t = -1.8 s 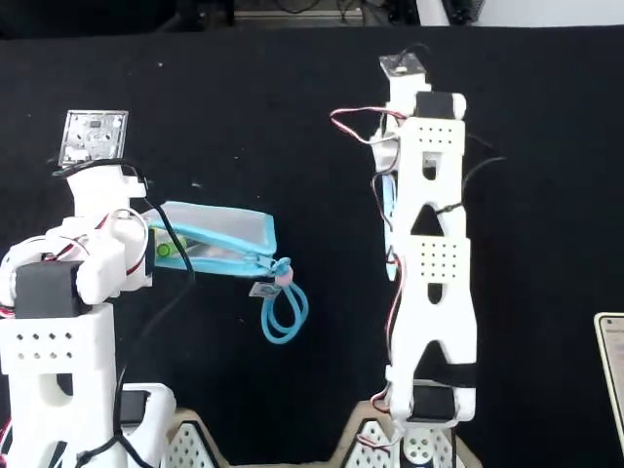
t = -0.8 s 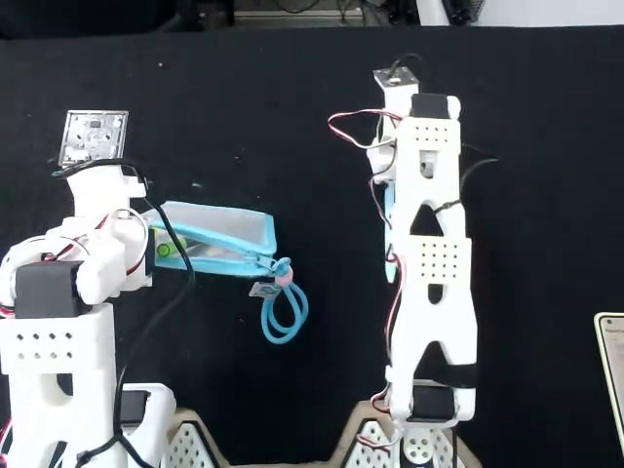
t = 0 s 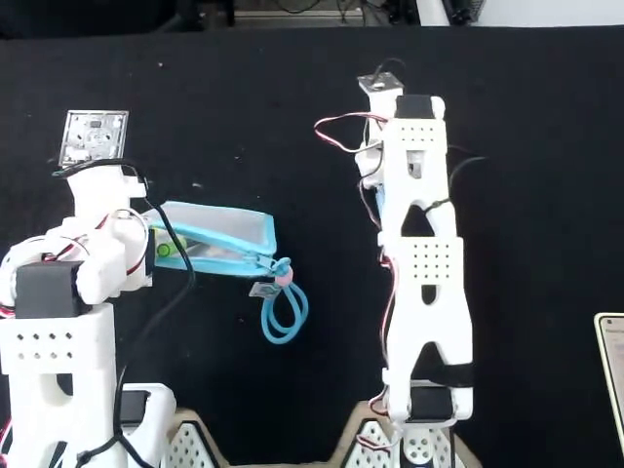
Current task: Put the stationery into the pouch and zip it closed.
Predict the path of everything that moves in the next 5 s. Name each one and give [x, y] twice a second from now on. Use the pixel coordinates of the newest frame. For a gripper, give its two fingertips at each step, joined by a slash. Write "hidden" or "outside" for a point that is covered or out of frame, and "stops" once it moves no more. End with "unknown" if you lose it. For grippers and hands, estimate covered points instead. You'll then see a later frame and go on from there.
light blue pen: [386, 215] [367, 226] [349, 237] [317, 245] [262, 256] [234, 256] [218, 246] [202, 247] [207, 264] [203, 254] hidden
left gripper: [133, 220]/[142, 222] [133, 220]/[142, 222] [133, 220]/[142, 222] [133, 220]/[142, 222] [133, 220]/[142, 222] [133, 220]/[142, 222] [133, 220]/[142, 222] [133, 220]/[142, 222] [133, 220]/[142, 222] [131, 219]/[140, 221] [121, 214]/[131, 216]
right gripper: [377, 186]/[391, 185] [350, 193]/[366, 188] [322, 200]/[341, 192] [302, 217]/[323, 201] [257, 244]/[277, 222] [226, 252]/[244, 229] [207, 243]/[225, 220] [191, 249]/[206, 226] [201, 279]/[211, 257] [214, 284]/[231, 257] [238, 290]/[257, 260]

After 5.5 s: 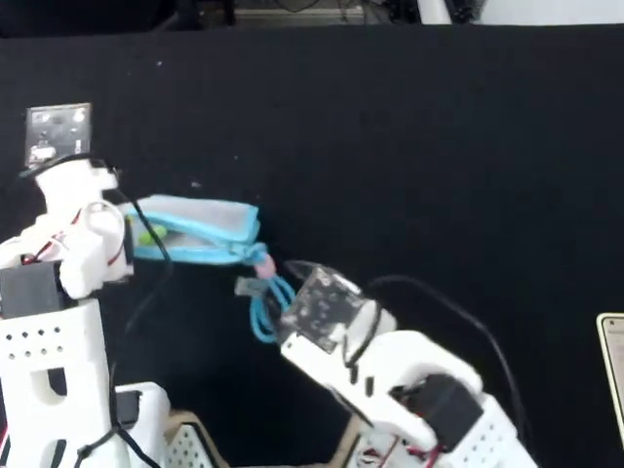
blue-trimmed mesh zipper pouch: [192, 231] [193, 230] [194, 229] [195, 229] [195, 229] [195, 230] [196, 228] [195, 224] [187, 212] [183, 204] [180, 197]
left gripper: [111, 210]/[121, 211] [115, 210]/[125, 211] [118, 210]/[128, 212] [121, 211]/[130, 213] [121, 211]/[131, 213] [121, 211]/[131, 213] [122, 211]/[132, 213] [123, 210]/[133, 212] [120, 207]/[130, 209] [116, 190]/[126, 191] [111, 168]/[122, 169]
right gripper: [261, 295]/[284, 263] [253, 287]/[271, 261] [244, 279]/[259, 258] [247, 279]/[256, 264] [249, 278]/[257, 265] [247, 280]/[255, 269] [255, 273]/[262, 262] [263, 250]/[269, 241] [246, 204]/[252, 195] [238, 189]/[244, 180] [232, 182]/[239, 172]

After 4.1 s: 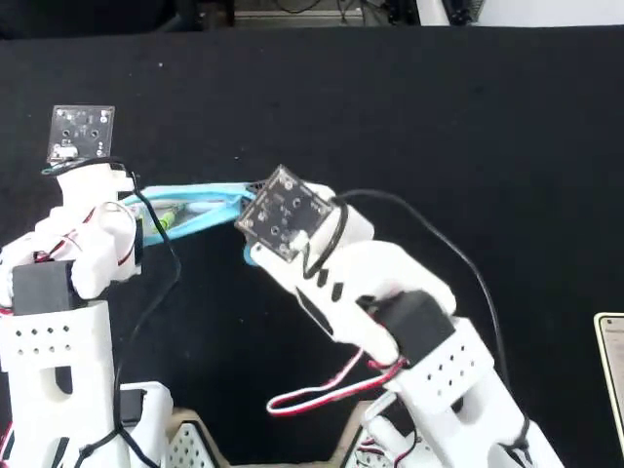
blue-trimmed mesh zipper pouch: [185, 210] [182, 202] [179, 195] [177, 197] [176, 210] [174, 224] [174, 232] [174, 231] [175, 229] [174, 227] [164, 230]
light blue pen: [195, 208] hidden hidden hidden hidden hidden [154, 252] [154, 252] [154, 252] hidden hidden
left gripper: [120, 207]/[130, 209] [115, 185]/[125, 187] [110, 164]/[121, 165] [103, 148]/[120, 149] [91, 140]/[123, 141] [80, 132]/[127, 133] [66, 136]/[125, 138] [66, 175]/[127, 178] [88, 203]/[144, 208] [99, 207]/[152, 210] [99, 244]/[151, 246]
right gripper: [243, 195]/[249, 186] [237, 188]/[243, 178] [231, 180]/[238, 170] [226, 176]/[234, 166] [223, 178]/[230, 168] [220, 179]/[227, 170] [218, 181]/[225, 171] [217, 182]/[224, 172] [207, 196]/[214, 186] [190, 221]/[196, 211] [183, 232]/[189, 222]

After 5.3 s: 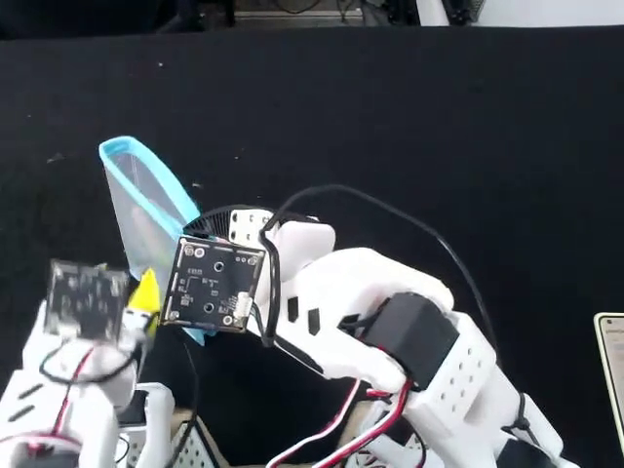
blue-trimmed mesh zipper pouch: [159, 232] [161, 231] [163, 231] [162, 233] [159, 241] [189, 252] [197, 249] [191, 250] [189, 252] [174, 249] [156, 246]
light blue pen: [154, 242] [156, 241] [158, 240] [161, 237] [167, 233] hidden [190, 256] [184, 260] [182, 262] [173, 252] [162, 239]
left gripper: [99, 265]/[150, 268] [97, 268]/[150, 271] [94, 270]/[150, 273] [104, 275]/[162, 279] [133, 281]/[192, 288] [137, 288]/[196, 299] [190, 269]/[236, 301] [193, 261]/[235, 298] [214, 284]/[258, 329] [193, 281]/[240, 316] [159, 268]/[212, 289]
right gripper: [179, 239]/[184, 229] [181, 241]/[187, 231] [183, 243]/[189, 234] [186, 245]/[192, 236] [191, 250]/[197, 238] [202, 262]/[206, 253] [215, 266]/[219, 255] [214, 266]/[219, 256] [214, 267]/[218, 257] [210, 268]/[215, 257] [206, 268]/[211, 255]

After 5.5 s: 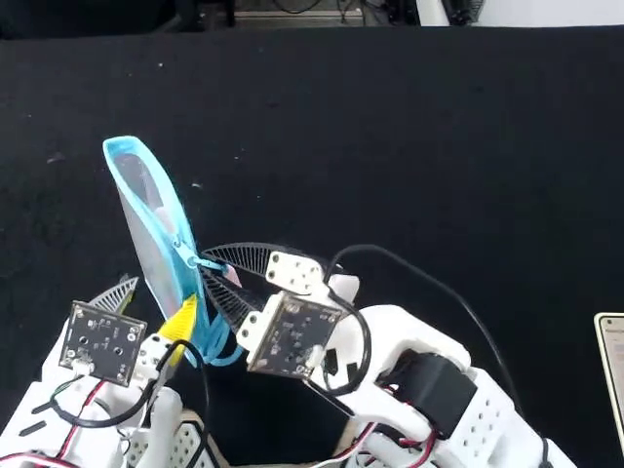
blue-trimmed mesh zipper pouch: [163, 247] [148, 254] [141, 252] [133, 247] [117, 242] [121, 250] [126, 258] [134, 260] [143, 255] [142, 253] [131, 250]
light blue pen: [171, 237] [153, 247] [147, 249] [141, 246] [129, 245] [131, 251] [133, 257] [140, 259] [149, 253] [148, 250] [139, 247]
left gripper: [138, 277]/[196, 293] [135, 288]/[192, 310] [145, 277]/[196, 305] [142, 270]/[192, 295] [127, 267]/[182, 282] [121, 278]/[178, 293] [115, 290]/[174, 304] [122, 295]/[179, 317] [139, 289]/[190, 323] [133, 285]/[183, 315] [116, 286]/[174, 305]
right gripper: [198, 265]/[203, 253] [189, 277]/[193, 264] [185, 285]/[188, 271] [185, 284]/[189, 271] [183, 283]/[188, 270] [180, 294]/[184, 281] [176, 305]/[180, 292] [171, 309]/[176, 296] [168, 305]/[174, 293] [168, 311]/[174, 294] [169, 324]/[175, 296]

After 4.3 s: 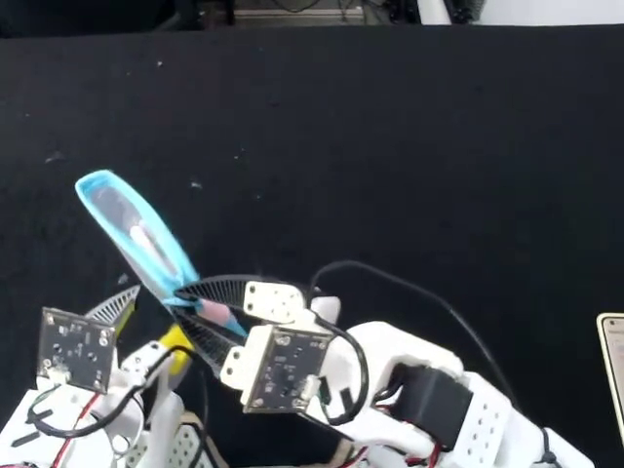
blue-trimmed mesh zipper pouch: [146, 254] [135, 252] [124, 249] [123, 249] [123, 249] [123, 248] [125, 250] [128, 262] [129, 264] stops
light blue pen: [151, 252] [142, 249] [134, 246] [133, 246] [133, 246] [133, 246] [134, 247] [137, 255] [137, 257] stops
left gripper: [140, 285]/[187, 319] [123, 286]/[177, 309] [105, 287]/[168, 299] [104, 287]/[167, 299] [104, 287]/[167, 298] [105, 287]/[167, 299] [105, 290]/[168, 302] [102, 302]/[172, 315] [116, 303]/[181, 323] [129, 303]/[190, 331] [130, 302]/[189, 328]
right gripper: [168, 305]/[174, 293] [169, 319]/[175, 295] [170, 332]/[175, 296] [175, 333]/[185, 293] [181, 328]/[203, 277] [180, 326]/[192, 291] [183, 324]/[192, 302] [181, 318]/[187, 293] stops

